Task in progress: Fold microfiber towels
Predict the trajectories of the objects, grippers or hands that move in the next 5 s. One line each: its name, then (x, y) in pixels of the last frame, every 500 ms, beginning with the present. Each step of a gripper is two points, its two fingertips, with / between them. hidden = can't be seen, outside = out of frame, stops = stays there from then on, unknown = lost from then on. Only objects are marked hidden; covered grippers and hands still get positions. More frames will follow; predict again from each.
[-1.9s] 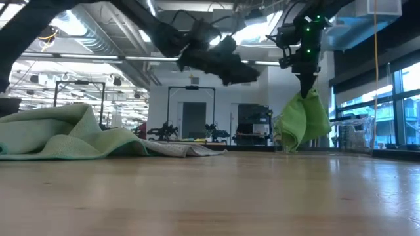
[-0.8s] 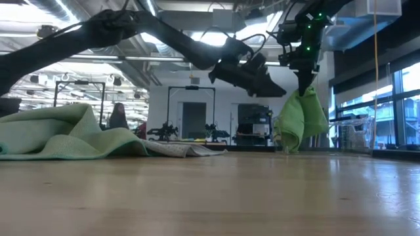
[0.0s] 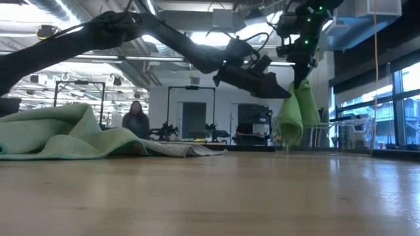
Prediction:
lime green towel: (297, 113) (296, 112) (295, 112) (295, 111) (295, 110) (295, 109) (308, 110) (312, 113) (306, 118) (306, 121) (310, 127)
robot's left gripper: (286, 96)/(291, 96) (287, 99)/(292, 98) (288, 99)/(295, 99) (287, 95)/(296, 95) (288, 95)/(298, 94) (295, 97)/(299, 98) (290, 95)/(290, 95) (290, 94)/(290, 94) (285, 94)/(285, 94) (287, 95)/(287, 95) (287, 104)/(287, 104)
robot's right gripper: (294, 87)/(294, 87) (292, 84)/(292, 84) (294, 84)/(294, 84) (292, 84)/(292, 83) (290, 83)/(290, 83) (293, 78)/(294, 78) (312, 87)/(312, 87) (323, 90)/(324, 90) (323, 107)/(323, 107) stops

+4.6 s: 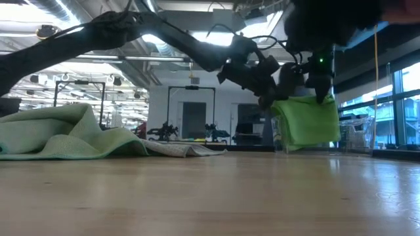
lime green towel: (306, 122) (310, 128) (314, 131) (316, 132) (316, 133) (316, 132) (319, 133) (322, 135) (326, 136) (329, 137) (331, 137)
robot's left gripper: (286, 98)/(286, 98) (286, 105)/(286, 105) (282, 101)/(282, 101) (292, 101)/(292, 101) (285, 101)/(286, 102) (292, 104)/(294, 106) (294, 104)/(296, 107) (294, 105)/(296, 107) (264, 89)/(267, 92) (249, 79)/(252, 78) (248, 83)/(250, 82)
robot's right gripper: (321, 102)/(321, 102) (325, 109)/(325, 109) (324, 111)/(325, 111) (328, 114)/(328, 113) (325, 113)/(325, 113) (322, 112)/(322, 112) (337, 114)/(337, 114) (341, 113)/(341, 114) (337, 111)/(337, 111) (328, 135)/(328, 135) (319, 142)/(319, 142)

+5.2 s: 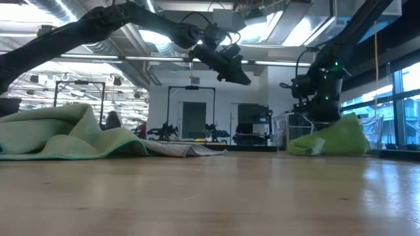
lime green towel: (331, 138) (330, 139) (319, 140) (308, 140) stops
clear plastic bin: (327, 134) (328, 134) (321, 134) (312, 134) stops
robot's left gripper: (248, 83)/(250, 82) (245, 88)/(248, 87) (243, 91)/(245, 91) (243, 91)/(245, 91) (244, 91)/(246, 90) (244, 92)/(246, 91) (242, 94)/(244, 94) (243, 96)/(245, 96) (245, 97)/(247, 96) (228, 75)/(229, 74) (204, 80)/(205, 79)
robot's right gripper: (320, 149)/(320, 149) (316, 146)/(316, 146) (303, 146)/(304, 145) (301, 124)/(302, 123) (294, 123)/(294, 123) (296, 135)/(296, 134) (306, 126)/(309, 122) (323, 134)/(326, 133) (318, 121)/(321, 120) (290, 86)/(290, 90) (280, 84)/(277, 87)

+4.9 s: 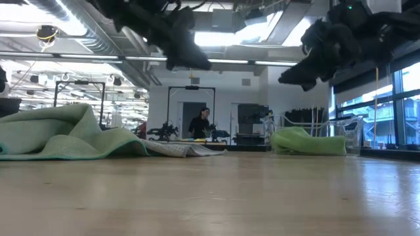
white waffle towel: (157, 147) (157, 147) (157, 147) (157, 148) (156, 148) (158, 139) (162, 128) (167, 117) (168, 111) (163, 106) (156, 103)
robot's left gripper: (210, 70)/(211, 69) (179, 104)/(180, 104) (139, 128)/(140, 128) (123, 147)/(123, 149) (132, 138)/(132, 141) (127, 137)/(127, 138) (153, 112)/(153, 112) (180, 55)/(180, 55) (180, 40)/(180, 40) (182, 25)/(182, 25) (174, 9)/(174, 9)
robot's right gripper: (281, 76)/(278, 80) (258, 86)/(256, 87) (261, 109)/(258, 110) (268, 120)/(264, 121) (268, 121)/(265, 121) (272, 126)/(269, 126) (269, 128)/(267, 127) (268, 127)/(266, 127) (254, 103)/(254, 101) (225, 94)/(226, 89) (198, 99)/(199, 91)

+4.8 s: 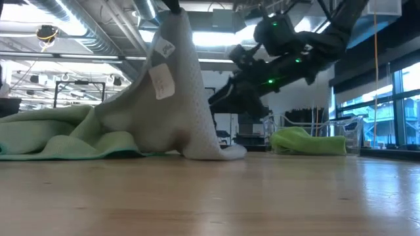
white waffle towel: (163, 102) (146, 105) (122, 118) (112, 140) (136, 149) (144, 140) (168, 150) (170, 147) (171, 150) (182, 168) (184, 172)
robot's left gripper: (178, 15)/(178, 15) (157, 2)/(157, 2) (97, 50)/(97, 50) (25, 104)/(25, 104) (68, 106)/(68, 106) (62, 93)/(62, 93) (55, 131)/(55, 131) (66, 117)/(66, 117) (120, 103)/(116, 98) (91, 121)/(71, 113) (116, 125)/(110, 125)
robot's right gripper: (207, 110)/(208, 101) (195, 90)/(191, 82) (206, 106)/(196, 100) (218, 161)/(206, 153) (285, 163)/(270, 181) (338, 174)/(316, 178) (369, 174)/(342, 167) (358, 146)/(336, 140) (360, 138)/(337, 134) (277, 115)/(263, 106) (248, 148)/(234, 145)

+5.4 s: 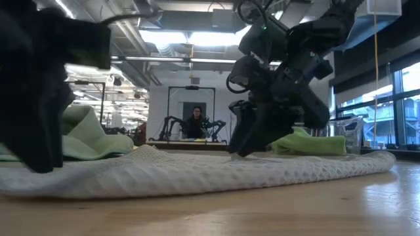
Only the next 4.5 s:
white waffle towel: (184, 172) (176, 175) (176, 175) (175, 175) (176, 175) (177, 174) (182, 166) (190, 159) stops
robot's left gripper: (52, 171)/(40, 176) (15, 175)/outside (47, 171)/(34, 173) (15, 175)/outside (8, 176)/outside (7, 176)/outside (12, 172)/outside (13, 153)/outside (37, 146)/(17, 150) (58, 134)/(43, 137)
robot's right gripper: (241, 155)/(230, 152) (237, 156)/(227, 152) (235, 157)/(224, 154) (233, 162)/(229, 161) (236, 161)/(232, 160) (236, 148)/(236, 147) (255, 132)/(255, 132) (296, 126)/(295, 125) (298, 127)/(297, 127) (304, 135)/(303, 134)

